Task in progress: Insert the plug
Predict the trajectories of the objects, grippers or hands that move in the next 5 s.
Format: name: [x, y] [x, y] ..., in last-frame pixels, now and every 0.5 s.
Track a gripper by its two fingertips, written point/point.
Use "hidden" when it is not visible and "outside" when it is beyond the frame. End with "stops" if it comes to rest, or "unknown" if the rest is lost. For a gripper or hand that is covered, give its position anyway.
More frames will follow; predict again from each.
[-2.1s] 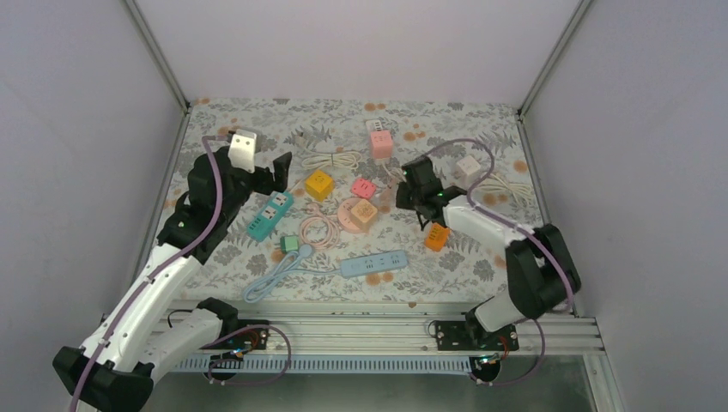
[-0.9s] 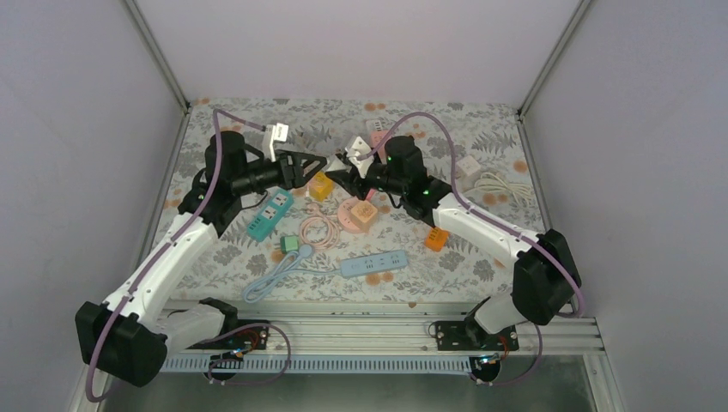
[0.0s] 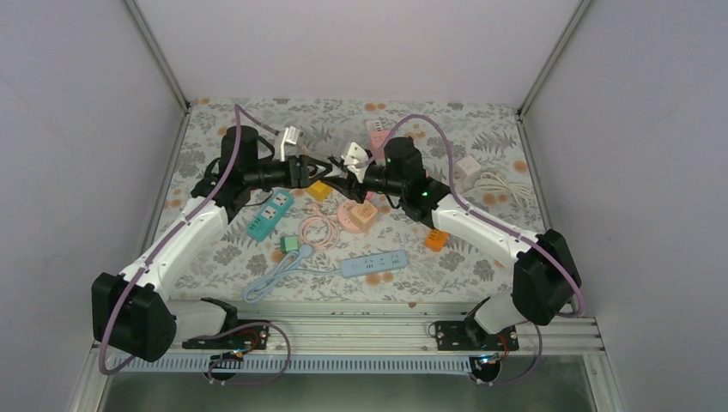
robot's left gripper: [321, 167]/[331, 168] [325, 170]/[330, 171] [329, 174]/[336, 176] [335, 182]/[342, 185] [340, 189]/[348, 192] [349, 194]/[357, 197] [347, 194]/[355, 198] [351, 193]/[359, 197] [349, 196]/[357, 199] stops
robot's right gripper: [321, 179]/[327, 162] [321, 181]/[329, 163] [347, 187]/[372, 170] [356, 223]/[383, 213] [365, 221]/[389, 214] [378, 222]/[402, 217] [379, 218]/[403, 214] stops

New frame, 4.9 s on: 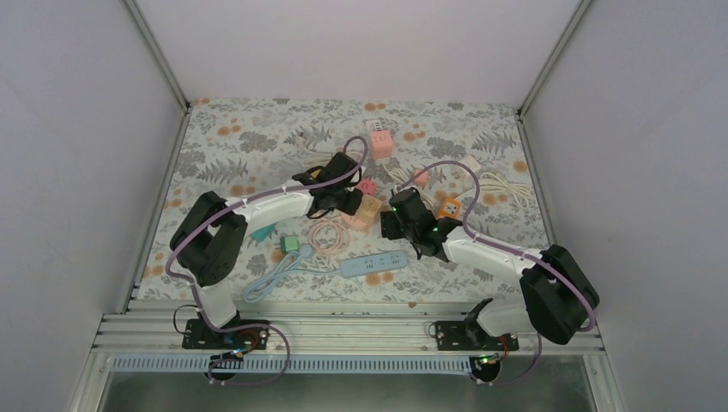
small pink plug adapter: [421, 178] [421, 178] [421, 178] hidden hidden hidden hidden [421, 178] [421, 178] hidden [407, 162]
robot's left gripper: [350, 197]/[358, 201] [351, 200]/[359, 204] [350, 200]/[358, 204] [352, 199]/[361, 202] [344, 208]/[357, 214] [332, 201]/[356, 209] [317, 169]/[349, 178] [310, 164]/[344, 174] [313, 166]/[346, 176] [314, 165]/[347, 175] [330, 168]/[361, 180]
robot's right gripper: [382, 217]/[406, 214] [382, 217]/[406, 214] [383, 213]/[407, 211] [383, 211]/[408, 209] [388, 192]/[414, 192] [389, 178]/[415, 180] [418, 164]/[443, 171] [413, 167]/[434, 172] [416, 174]/[430, 177] [418, 160]/[431, 166] [398, 165]/[405, 174]

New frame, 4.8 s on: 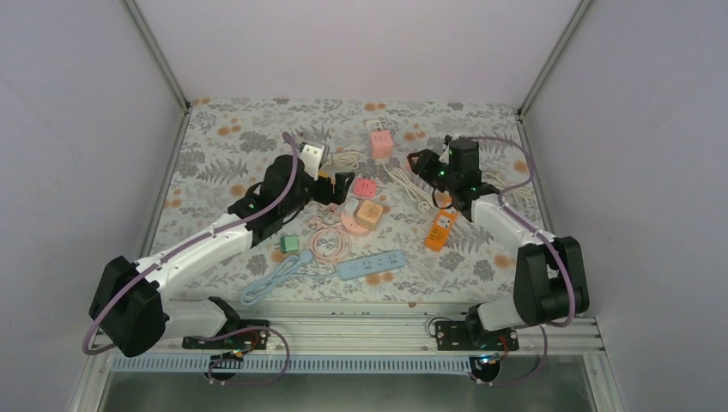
small pink plug adapter: [414, 160] [394, 165] [377, 168] hidden hidden hidden [279, 198] stops
robot's left gripper: [322, 164]/[354, 175] [348, 176]/[378, 193] [360, 162]/[387, 176] [370, 160]/[385, 167] [363, 155]/[372, 160] [320, 163]/[328, 170] [278, 191]/[285, 198] stops
robot's right gripper: [409, 156]/[418, 164] [385, 171]/[387, 183] [379, 161]/[378, 174] [377, 159]/[376, 173] [389, 152]/[390, 175] [398, 164]/[410, 180] [399, 177]/[415, 190] [401, 178]/[416, 191] [402, 179]/[418, 192] stops

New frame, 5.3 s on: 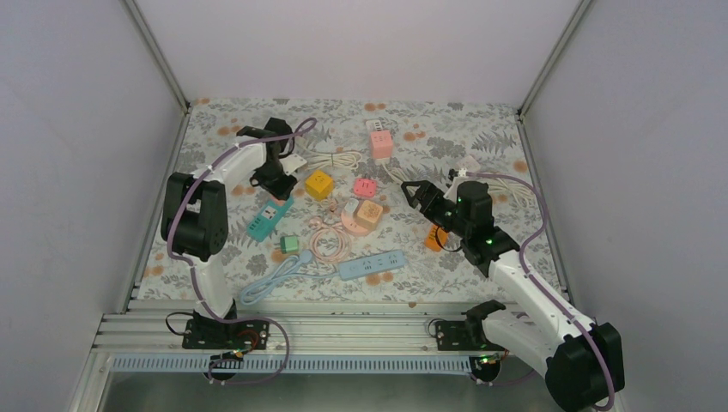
yellow cube adapter: [320, 184] [320, 184] [320, 184] [320, 184] [320, 184] [320, 184] [320, 184] [322, 184] [322, 183] [323, 179] [329, 153]
robot's left gripper: [280, 193]/[287, 198] [284, 194]/[291, 199] [284, 194]/[291, 199] [271, 149]/[300, 167] [245, 135]/[283, 141] [298, 161]/[325, 169] [309, 176]/[330, 185] [311, 176]/[329, 184] [312, 174]/[330, 182] [311, 180]/[327, 188] [314, 148]/[332, 160]
robot's right gripper: [404, 184]/[420, 197] [404, 184]/[420, 197] [404, 184]/[421, 198] [405, 184]/[422, 197] [402, 191]/[425, 202] [402, 194]/[425, 205] [399, 196]/[422, 206] [399, 195]/[421, 206] [399, 194]/[422, 205] [399, 193]/[422, 204] [383, 188]/[402, 194]

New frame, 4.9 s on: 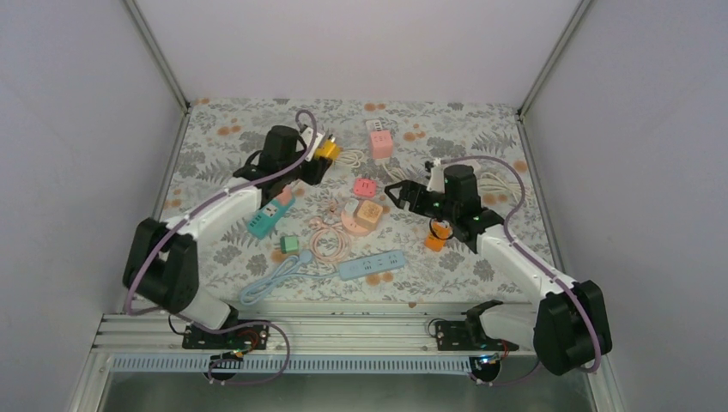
yellow cube adapter: [326, 151] [347, 162] [351, 162] [349, 159] [348, 154] [348, 158] [347, 159] [346, 159] [353, 165] [367, 209] [376, 229]
robot's left gripper: [313, 150]/[331, 161] [343, 161]/[356, 180] [346, 162]/[358, 181] [337, 156]/[359, 186] [330, 154]/[346, 171] [346, 154]/[348, 162] [349, 157]/[350, 161] [349, 156]/[348, 158] [352, 164]/[354, 162] [350, 206]/[369, 205] [370, 216]/[377, 240]
robot's right gripper: [385, 189]/[404, 195] [360, 163]/[378, 167] [354, 166]/[369, 173] [352, 165]/[359, 171] [359, 154]/[357, 155] [359, 161]/[353, 160] [357, 161]/[354, 159] [357, 160]/[354, 157] [362, 155]/[365, 156] [391, 177]/[416, 191] [418, 183]/[442, 198]

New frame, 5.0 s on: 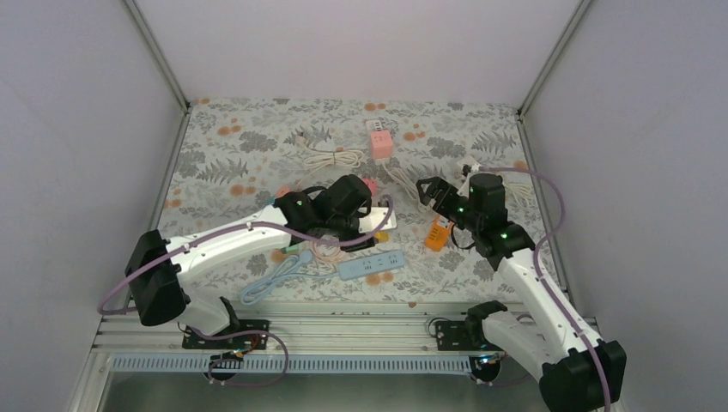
yellow cube adapter: [377, 230] [369, 233] [367, 246] [364, 252] hidden hidden hidden [363, 232] [366, 231] [365, 227] [367, 221]
robot's left gripper: [372, 216]/[376, 241] [374, 228]/[363, 250] [373, 236]/[358, 255] [368, 247]/[352, 265] [380, 234]/[366, 254] [365, 241]/[350, 260] [371, 227]/[358, 248] [373, 226]/[360, 248] [373, 225]/[360, 246] [377, 214]/[359, 249] [339, 169]/[363, 206]
robot's right gripper: [418, 183]/[442, 198] [407, 224]/[422, 231] [396, 264]/[409, 268] [400, 269]/[409, 271] [397, 250]/[406, 252] [390, 231]/[410, 236] [375, 242]/[392, 241] [371, 239]/[383, 241] [367, 233]/[376, 236] [369, 230]/[376, 233] [375, 220]/[383, 224]

